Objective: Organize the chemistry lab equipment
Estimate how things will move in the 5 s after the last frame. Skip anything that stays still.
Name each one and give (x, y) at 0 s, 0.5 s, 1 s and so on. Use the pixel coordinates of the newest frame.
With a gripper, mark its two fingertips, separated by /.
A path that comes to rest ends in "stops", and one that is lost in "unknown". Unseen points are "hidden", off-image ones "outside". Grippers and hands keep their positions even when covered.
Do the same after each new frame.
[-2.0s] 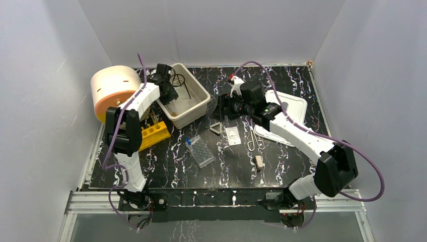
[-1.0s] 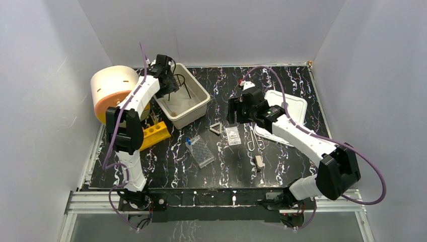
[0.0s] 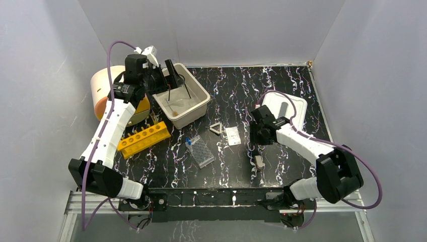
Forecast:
metal crucible tongs: (254, 136) (254, 136) (254, 136) (254, 136) (251, 135) (248, 127) (244, 122) (239, 123) (233, 126) (192, 103) (172, 100)
robot's left gripper: (166, 87)/(184, 81) (168, 88)/(186, 83) (171, 89)/(188, 83) (172, 88)/(189, 82) (177, 89)/(194, 83) (205, 101)/(221, 98) (230, 113)/(244, 109) (240, 112)/(242, 111) (236, 112)/(237, 112) (180, 83)/(181, 82) (164, 89)/(165, 88)
robot's right gripper: (252, 144)/(261, 144) (247, 131)/(255, 131) (245, 113)/(255, 113) (244, 110)/(249, 110) (245, 109)/(245, 109) (243, 94)/(243, 94) (243, 88)/(243, 88) (241, 88)/(241, 88) (235, 85)/(246, 89) (237, 79)/(248, 82) (237, 89)/(247, 92)

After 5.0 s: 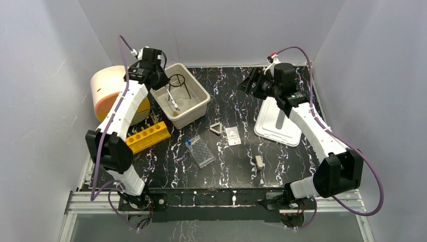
clay triangle: (216, 128) (216, 128) (216, 128) (216, 128) (216, 128) (216, 128) (216, 128) (215, 122) (214, 116) (212, 110) (211, 108)
robot's left gripper: (164, 84)/(165, 83) (166, 94)/(167, 94) (166, 101)/(167, 100) (163, 100)/(168, 97) (164, 76)/(175, 71) (165, 87)/(177, 81) (162, 89)/(175, 83) (162, 88)/(176, 82) (174, 87)/(190, 80) (193, 83)/(205, 81) (213, 100)/(217, 100)
robot's right gripper: (237, 87)/(247, 91) (237, 92)/(247, 96) (237, 100)/(246, 104) (234, 104)/(243, 106) (224, 123)/(236, 122) (218, 124)/(225, 124) (219, 129)/(224, 129) (222, 126)/(222, 126) (235, 97)/(235, 97) (226, 95)/(226, 95) (215, 101)/(215, 101)

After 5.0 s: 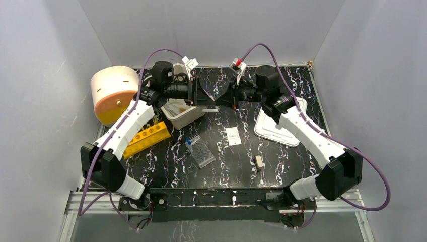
clay triangle: (211, 108) (210, 107) (210, 107) (207, 105) (189, 94) (182, 96) (189, 99) (192, 100) stops
robot's left gripper: (212, 104)/(216, 104) (207, 101)/(208, 101) (207, 103)/(209, 103) (207, 104)/(207, 104) (185, 93)/(187, 92) (184, 95)/(186, 95) (193, 99)/(194, 99) (193, 103)/(196, 102) (184, 92)/(193, 90) (179, 88)/(193, 85) (188, 83)/(202, 79)
robot's right gripper: (214, 101)/(214, 101) (214, 101)/(214, 101) (213, 101)/(213, 101) (212, 101)/(213, 101) (213, 96)/(222, 91) (215, 95)/(224, 91) (217, 95)/(225, 92) (222, 94)/(232, 91) (232, 114)/(246, 113) (233, 134)/(247, 134) (233, 136)/(242, 136)

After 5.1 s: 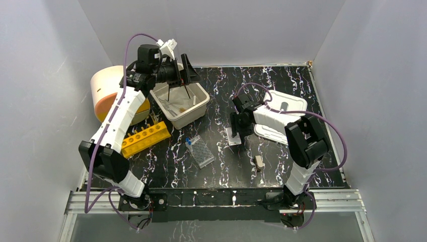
small white packet: (233, 136) (235, 134) (234, 131) (229, 111) (224, 105) (221, 102) (213, 99) (183, 98) (176, 102) (180, 108) (179, 110)
robot's left gripper: (189, 83)/(202, 79) (190, 83)/(203, 79) (192, 87)/(205, 81) (202, 99)/(215, 93) (215, 101)/(221, 97) (222, 102)/(222, 101) (207, 100)/(208, 99) (175, 96)/(176, 96) (172, 104)/(173, 103) (164, 100)/(169, 97) (173, 83)/(180, 80)
robot's right gripper: (234, 136)/(243, 136) (238, 135)/(240, 135) (238, 133)/(238, 133) (232, 112)/(232, 112) (227, 102)/(227, 102) (226, 101)/(226, 101) (231, 103)/(240, 103) (233, 103)/(242, 104) (234, 103)/(243, 104) (236, 106)/(246, 107) (250, 110)/(262, 111)

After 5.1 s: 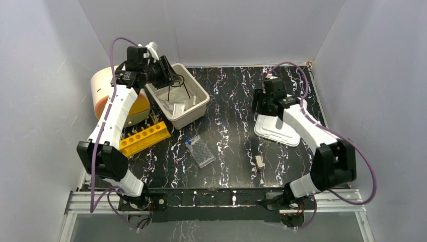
white bin lid: (281, 118) (281, 118) (280, 118) (278, 113) (272, 108) (264, 107) (260, 108) (254, 108) (239, 96) (188, 55) (169, 59)
robot's left gripper: (174, 83)/(181, 79) (176, 83)/(187, 79) (172, 83)/(184, 79) (170, 85)/(186, 79) (197, 89)/(210, 82) (219, 105)/(233, 95) (227, 112)/(243, 104) (238, 104)/(244, 101) (243, 100)/(246, 99) (215, 64)/(217, 63) (163, 50)/(165, 48)
robot's right gripper: (251, 110)/(263, 112) (254, 119)/(264, 121) (256, 121)/(262, 122) (257, 120)/(260, 120) (249, 101)/(251, 102) (244, 109)/(246, 109) (244, 109)/(246, 109) (245, 112)/(246, 112) (242, 110)/(250, 112) (244, 85)/(256, 88) (222, 90)/(234, 93)

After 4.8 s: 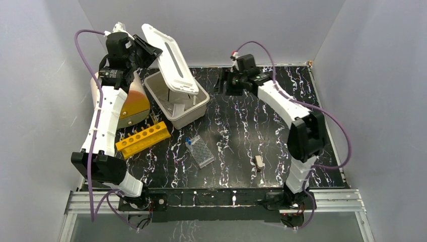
metal crucible tongs: (169, 107) (169, 107) (182, 109) hidden hidden hidden hidden hidden hidden hidden hidden
clay triangle: (192, 101) (193, 100) (206, 102) hidden hidden hidden hidden hidden hidden hidden hidden
small white packet: (179, 110) (179, 110) (190, 112) (195, 114) (198, 115) (199, 116) hidden hidden hidden hidden hidden
white bin lid: (171, 59) (164, 59) (177, 64) (189, 72) (201, 80) (205, 86) (203, 92) (202, 96) (205, 95) stops
beige plastic bin: (179, 96) (179, 95) (190, 98) (197, 100) (203, 101) stops
black wire tripod stand: (177, 86) (178, 86) (189, 89) hidden hidden hidden hidden hidden hidden hidden hidden
test tube brush: hidden hidden (195, 109) (201, 110) (204, 111) (206, 112) hidden hidden hidden hidden hidden
robot's left gripper: (159, 52)/(161, 50) (153, 52)/(156, 50) (165, 55)/(166, 53) (180, 68)/(181, 65) (186, 75)/(187, 73) (188, 81)/(189, 78) (179, 96)/(187, 84) (170, 96)/(183, 84) (173, 100)/(185, 91) (175, 102)/(183, 97) (173, 101)/(181, 97)
robot's right gripper: (213, 92)/(225, 94) (205, 95)/(215, 95) (221, 96)/(225, 96) (232, 103)/(240, 104) (233, 91)/(245, 93) (233, 96)/(244, 99) (229, 102)/(240, 103) (229, 101)/(238, 101) (234, 100)/(240, 101) (232, 99)/(238, 99) (231, 97)/(237, 97)

